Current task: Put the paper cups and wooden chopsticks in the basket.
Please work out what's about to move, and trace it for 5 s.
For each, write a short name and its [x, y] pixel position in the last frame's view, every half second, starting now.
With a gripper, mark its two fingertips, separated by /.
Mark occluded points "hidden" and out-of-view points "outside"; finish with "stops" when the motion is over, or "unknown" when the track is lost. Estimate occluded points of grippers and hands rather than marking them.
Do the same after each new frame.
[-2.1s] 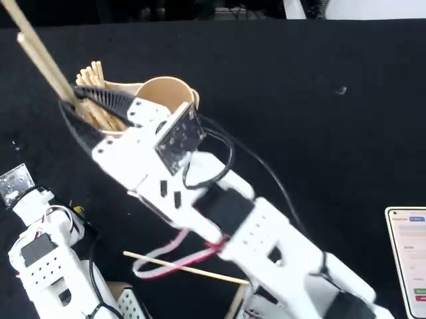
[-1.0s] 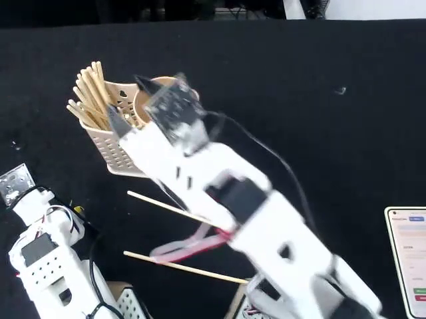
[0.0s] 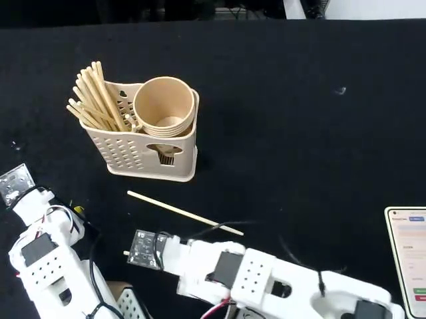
wooden chopstick: [186, 268] [177, 231] [137, 189] [97, 97] [97, 91] [109, 110] [115, 117] stops
wooden chopstick: [186, 213] [186, 213] [186, 213] [186, 213] [186, 213] [186, 213] [186, 213] [197, 214] [217, 216] [248, 221] [266, 220]
right gripper: [186, 274]/[192, 259] [176, 236]/[180, 226] [138, 197]/[144, 190] [94, 104]/[101, 96] [84, 83]/[100, 67] [136, 161]/[155, 144] [187, 216]/[201, 201] [213, 226]/[221, 215] [229, 225]/[234, 217] [249, 224]/[253, 218] [247, 216]/[256, 206]

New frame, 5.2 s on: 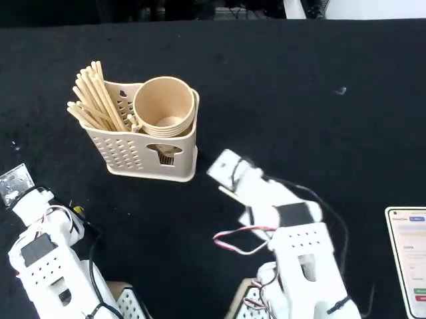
wooden chopstick: [274, 220] [274, 220] [284, 217] [253, 144] [159, 90] [118, 98] [121, 115] stops
left gripper: [61, 207]/[72, 202] [61, 207]/[72, 202] [61, 207]/[72, 202] [61, 207]/[72, 202] [61, 207]/[72, 202] [61, 207]/[72, 202] [61, 207]/[72, 202] [63, 208]/[72, 204] [71, 208]/[78, 205] [87, 210]/[93, 208] [95, 212]/[101, 211]
right gripper: [247, 213]/[257, 201] [244, 206]/[249, 201] [252, 193]/[258, 189] [240, 121]/[251, 117] [151, 69]/[167, 62] [98, 62]/[118, 48] [133, 92]/[146, 82] [218, 138]/[224, 134] [260, 180]/[266, 177] [259, 199]/[265, 197] [258, 206]/[264, 204]

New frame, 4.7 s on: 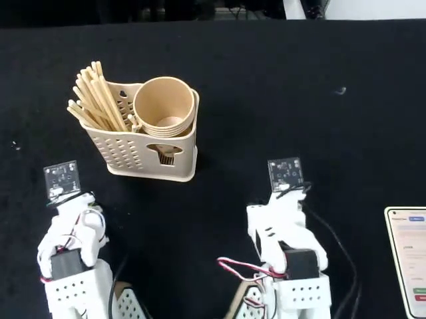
right gripper: [258, 202]/[264, 200] [258, 208]/[264, 207] [258, 213]/[264, 213] stops

